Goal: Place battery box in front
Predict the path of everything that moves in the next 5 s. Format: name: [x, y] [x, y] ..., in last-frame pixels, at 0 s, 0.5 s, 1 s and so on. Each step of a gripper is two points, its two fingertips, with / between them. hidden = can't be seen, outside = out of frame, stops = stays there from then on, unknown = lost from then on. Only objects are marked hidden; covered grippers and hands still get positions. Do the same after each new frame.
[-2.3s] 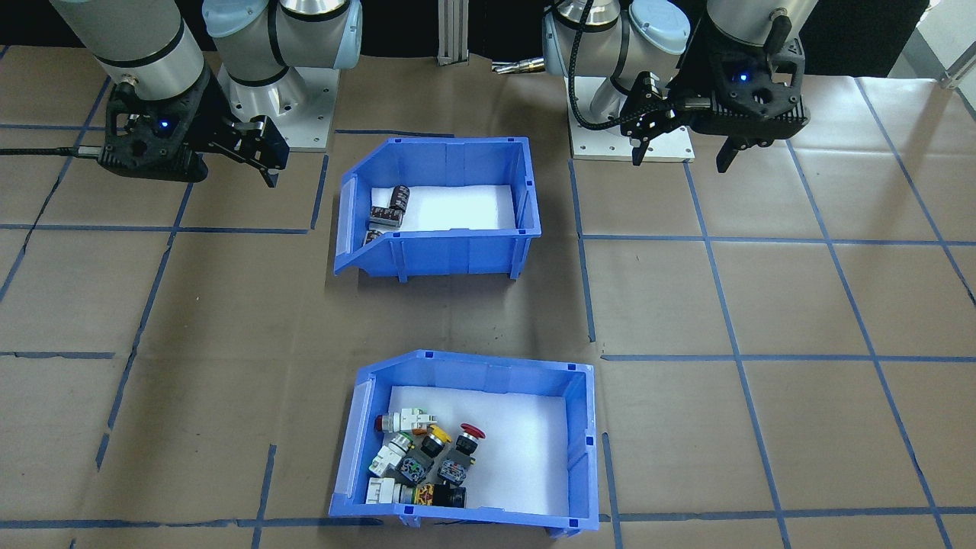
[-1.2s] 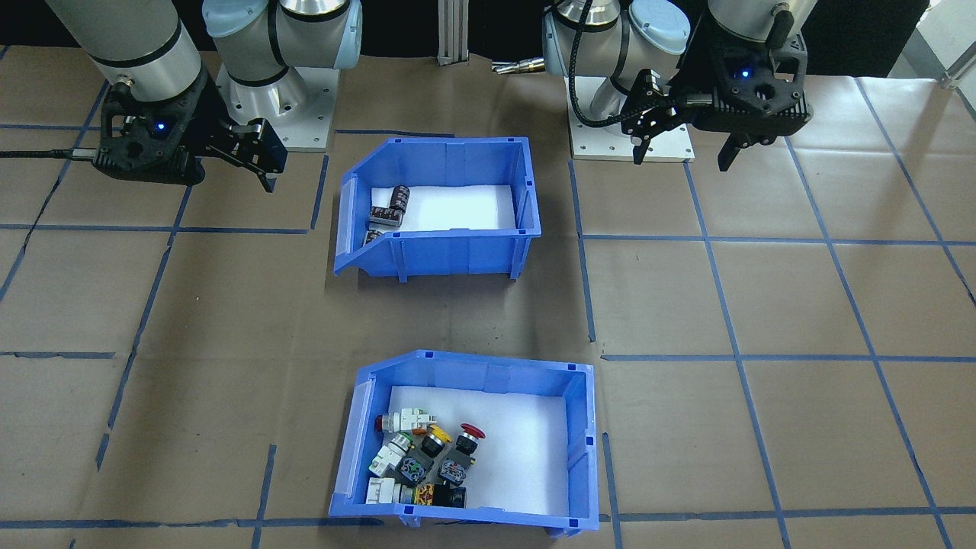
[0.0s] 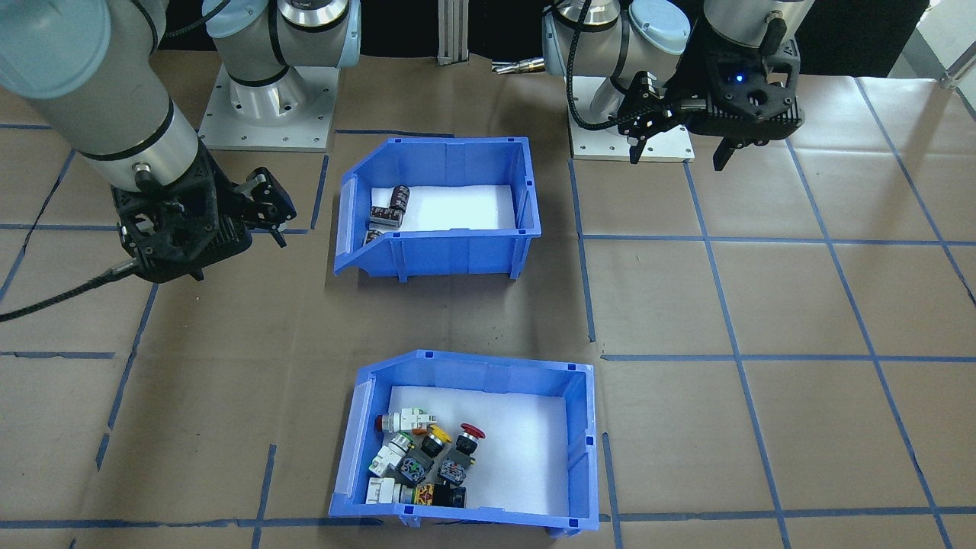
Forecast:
blue bin with black batteries: [439, 207] [439, 207] [439, 207] [439, 207] [439, 207] [439, 207] [439, 207] [439, 207] [439, 208] [437, 213] [483, 229]
blue bin with push buttons: [467, 439] [467, 439] [467, 439] [467, 439] [467, 439] [467, 439] [444, 442] [400, 447] [338, 442] [206, 400] [165, 361]
left gripper: [284, 246]/[200, 278] [351, 305]/[308, 315] [419, 365]/[417, 353] [472, 399]/[491, 374] [497, 396]/[507, 373] [497, 395]/[504, 377] [475, 397]/[481, 380] [432, 400]/[439, 384] [365, 392]/[373, 377] [211, 342]/[219, 328] [161, 301]/[169, 289]
right gripper: [634, 162]/[718, 169] [613, 146]/[678, 144] [591, 131]/[637, 119] [564, 123]/[594, 105] [528, 127]/[548, 109] [495, 134]/[510, 120] [477, 143]/[488, 131] [475, 155]/[481, 142] [472, 165]/[475, 151] [466, 167]/[469, 154] [507, 178]/[511, 165]

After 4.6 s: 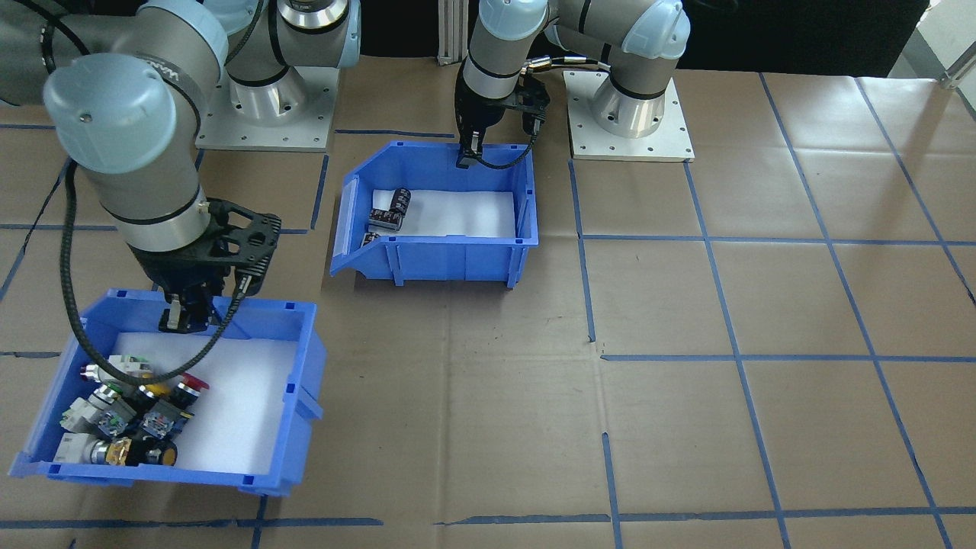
blue bin with black batteries: [436, 214] [497, 233] [558, 253] [590, 298] [563, 356] [508, 408] [454, 461] [438, 471] [443, 460] stops
blue bin with push buttons: [175, 390] [163, 353] [150, 315] [169, 288] [189, 258] [194, 255] [199, 251] [233, 242] [281, 229] [325, 223] [358, 223]
left gripper: [175, 331]/[183, 317] [156, 292]/[165, 280] [138, 254]/[147, 243] [165, 226]/[173, 216] [190, 199]/[197, 188] [196, 195]/[202, 185] [201, 192]/[207, 181] [238, 185]/[243, 174] [291, 176]/[295, 164] [337, 172]/[339, 160] [370, 173]/[371, 160]
right gripper: [465, 168]/[468, 154] [520, 181]/[523, 168] [574, 195]/[578, 183] [598, 237]/[604, 225] [574, 293]/[582, 281] [523, 350]/[531, 337] [472, 407]/[480, 394] [456, 419]/[465, 404] [458, 406]/[470, 390] [492, 373]/[506, 357] [548, 310]/[572, 291]

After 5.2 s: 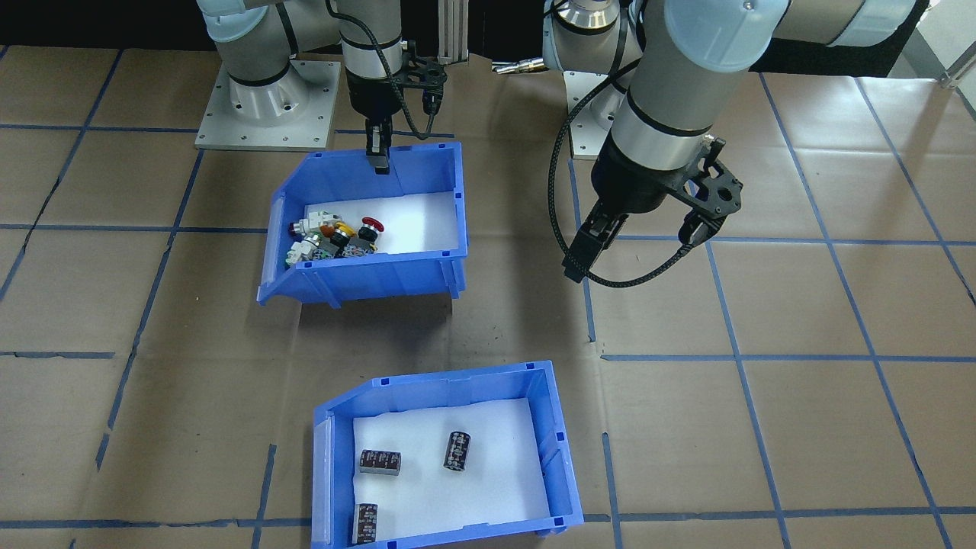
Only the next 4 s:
blue bin with push buttons: [368, 224] [386, 231] [400, 237] stops
left gripper: [380, 174]/[380, 160] [402, 181]/[403, 167] [413, 187]/[415, 172] [394, 189]/[398, 172] [376, 192]/[382, 172] [321, 199]/[283, 195] [266, 207]/[180, 218] [260, 217]/[175, 221] [258, 226]/[177, 223]
right gripper: [572, 279]/[601, 256] [606, 232]/[660, 217] [630, 192]/[702, 184] [627, 170]/[700, 167] [624, 147]/[697, 150] [623, 145]/[697, 147] [622, 143]/[697, 145] [619, 143]/[692, 144] [616, 142]/[688, 143]

